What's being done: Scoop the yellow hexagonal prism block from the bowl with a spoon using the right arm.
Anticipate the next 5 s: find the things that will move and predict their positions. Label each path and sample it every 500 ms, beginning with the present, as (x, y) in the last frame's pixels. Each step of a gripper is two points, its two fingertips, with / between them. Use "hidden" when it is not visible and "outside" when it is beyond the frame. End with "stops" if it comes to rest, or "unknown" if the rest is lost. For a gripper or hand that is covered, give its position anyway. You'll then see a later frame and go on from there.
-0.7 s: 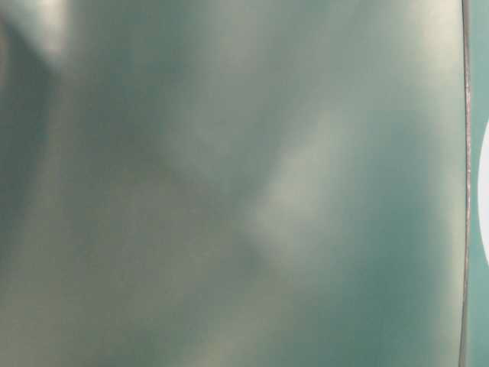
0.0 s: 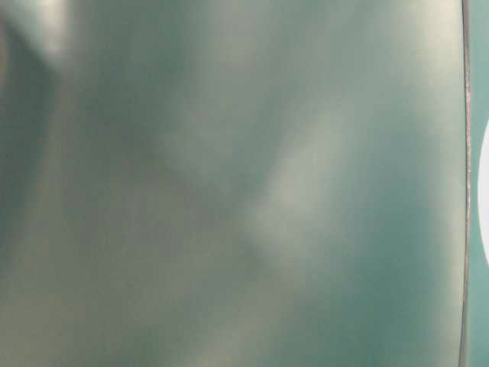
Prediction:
red plastic spoon: hidden hidden hidden hidden hidden hidden hidden (486, 29) (480, 41) (472, 57) (468, 78)

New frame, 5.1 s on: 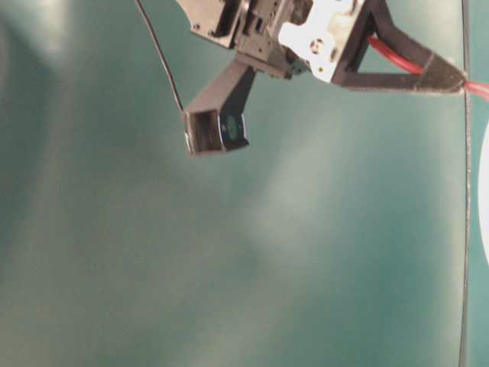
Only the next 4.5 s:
red plastic spoon: (469, 86) (465, 84) (464, 86) hidden hidden hidden (466, 193) (365, 191) (331, 191) (291, 178)
yellow hexagonal prism block: hidden hidden hidden hidden hidden hidden (482, 264) (362, 228) (326, 219) (284, 208)
black robot gripper: (465, 86)/(463, 81) outside outside outside outside outside (449, 179)/(454, 174) (349, 158)/(357, 153) (315, 151)/(325, 147) (273, 138)/(285, 134)

